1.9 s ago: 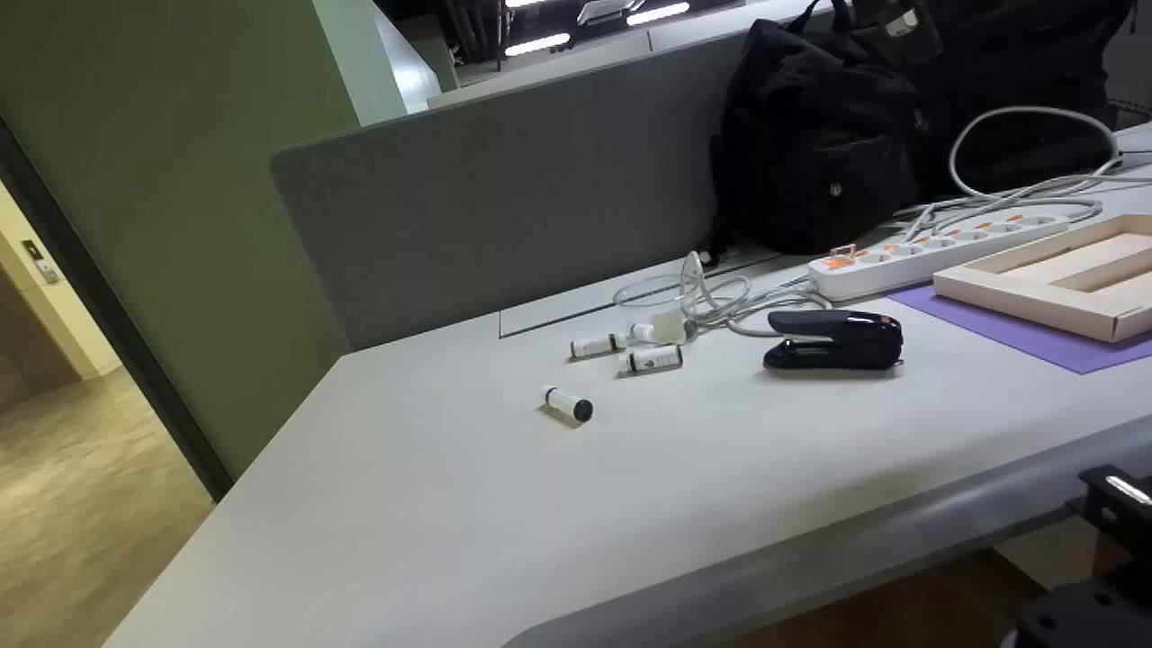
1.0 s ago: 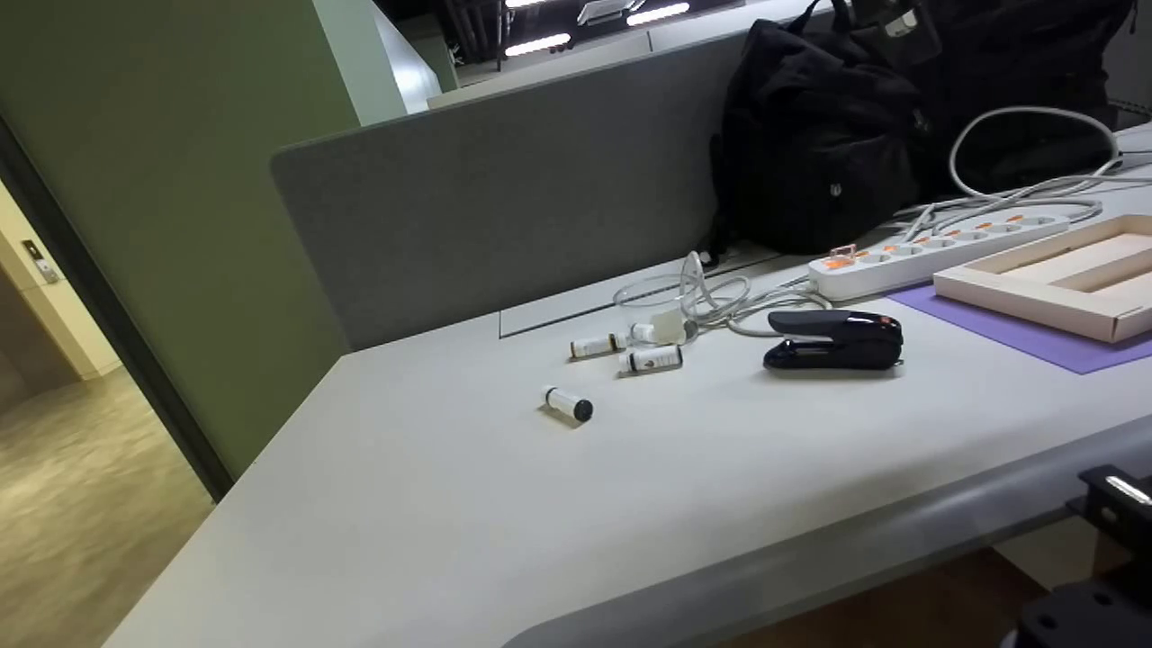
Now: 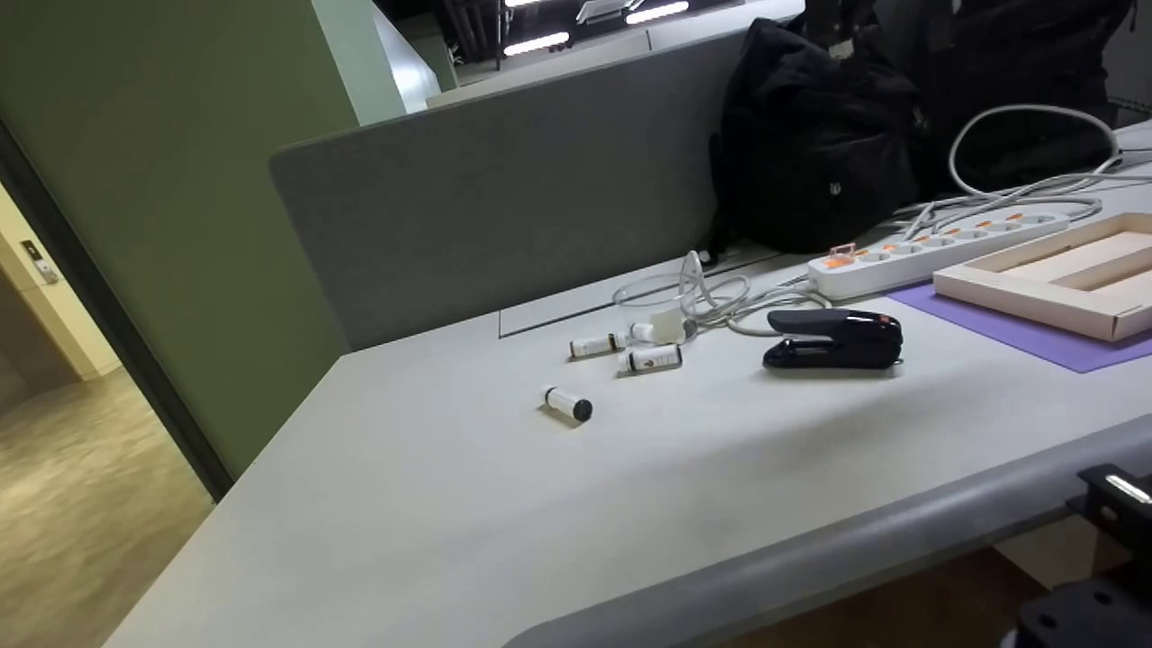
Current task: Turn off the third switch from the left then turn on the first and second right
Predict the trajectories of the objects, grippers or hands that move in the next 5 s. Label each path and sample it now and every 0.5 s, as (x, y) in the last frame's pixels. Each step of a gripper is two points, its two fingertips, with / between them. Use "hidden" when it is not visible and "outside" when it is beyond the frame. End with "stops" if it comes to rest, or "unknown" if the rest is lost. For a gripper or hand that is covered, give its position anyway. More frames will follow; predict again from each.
black robot gripper: (853, 85)/(956, 40) (886, 125)/(971, 92) (887, 132)/(968, 100) (878, 171)/(933, 150) (881, 199)/(914, 188) (886, 224)/(899, 220) (900, 241)/(909, 239) (893, 246)/(902, 246) stops

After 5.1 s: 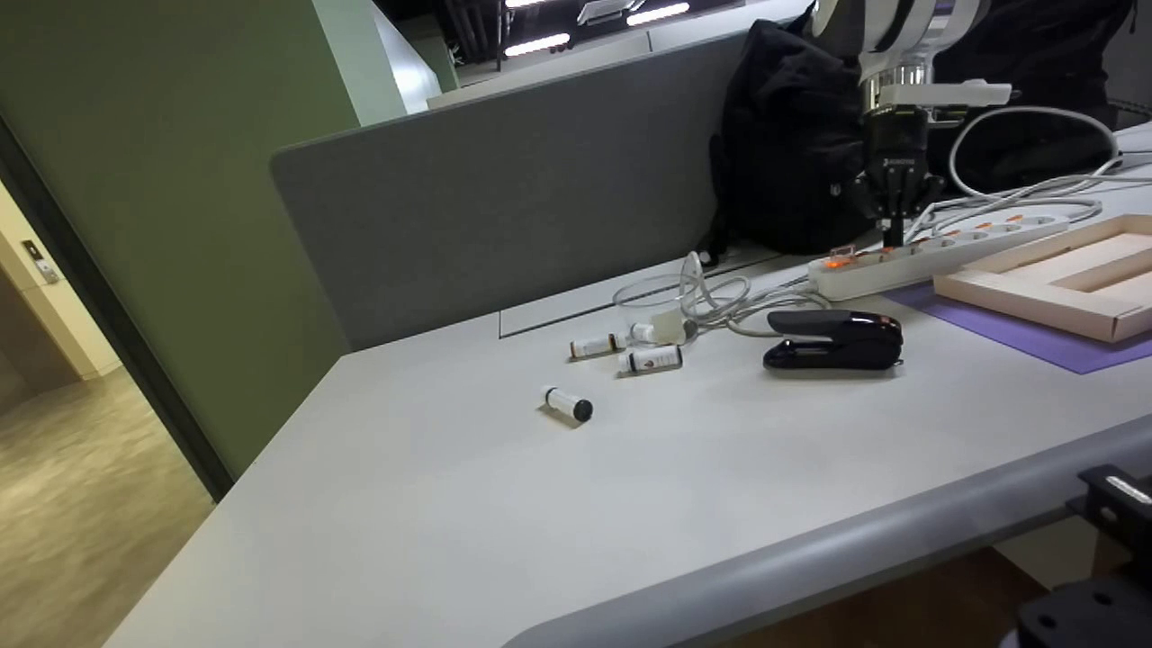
black robot gripper: (889, 247)/(898, 247) (888, 247)/(896, 247) (897, 229)/(906, 227) (907, 209)/(916, 207) (926, 191)/(935, 188) (986, 184)/(995, 180) (990, 191)/(999, 188) (1005, 214)/(1014, 212) stops

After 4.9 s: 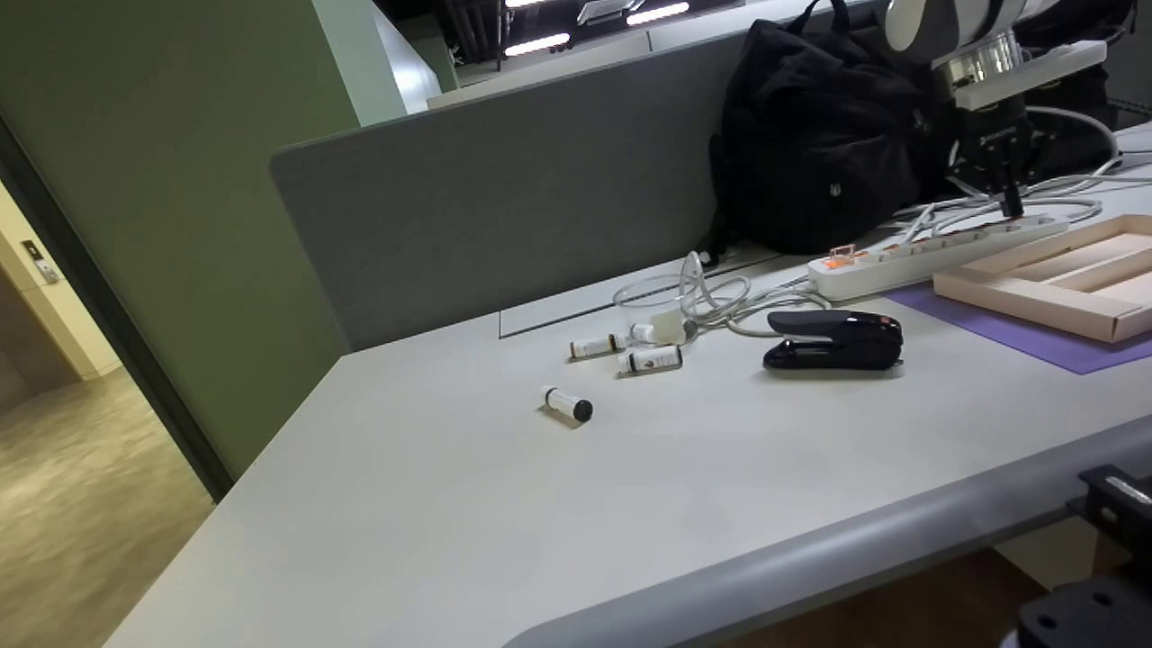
black robot gripper: (1010, 220)/(1019, 218) (1010, 220)/(1019, 218) (1010, 220)/(1019, 218) (1015, 219)/(1024, 217) (1023, 218)/(1032, 216) (1030, 219)/(1039, 217) (1025, 211)/(1034, 209) (1005, 186)/(1014, 184) (979, 214)/(988, 212) (974, 228)/(983, 226) (982, 229)/(991, 227)

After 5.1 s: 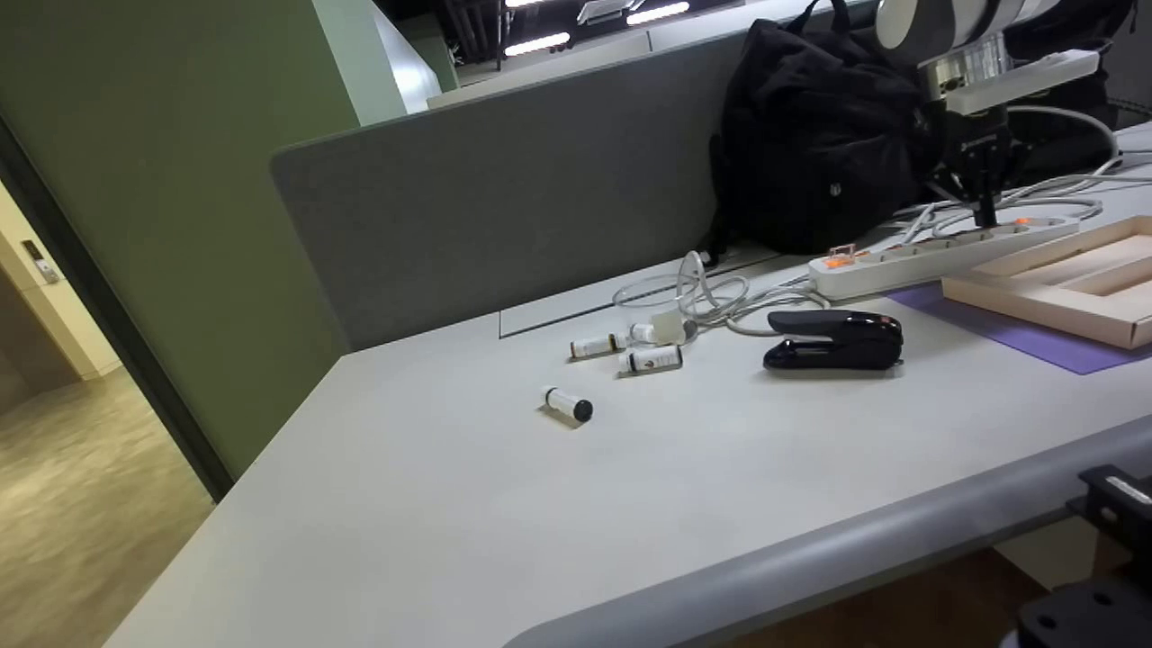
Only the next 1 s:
black robot gripper: (983, 229)/(992, 227) (999, 226)/(1009, 225) (1010, 191)/(1021, 191)

